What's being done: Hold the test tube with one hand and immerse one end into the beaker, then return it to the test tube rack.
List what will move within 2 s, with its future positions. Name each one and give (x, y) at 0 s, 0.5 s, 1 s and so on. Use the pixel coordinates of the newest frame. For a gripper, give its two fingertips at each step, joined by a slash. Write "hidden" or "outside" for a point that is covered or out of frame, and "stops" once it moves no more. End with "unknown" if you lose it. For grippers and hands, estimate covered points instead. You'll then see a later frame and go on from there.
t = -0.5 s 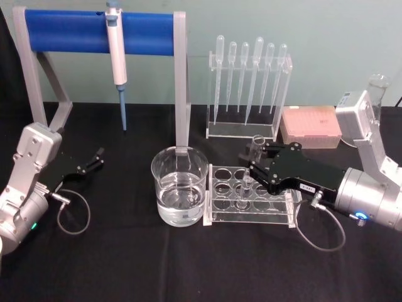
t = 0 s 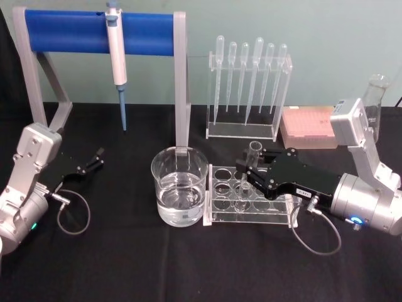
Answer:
robot's right gripper: (240, 167)/(245, 159) (240, 166)/(246, 158) (234, 173)/(250, 151) (237, 148)/(264, 115) (291, 121)/(331, 101)

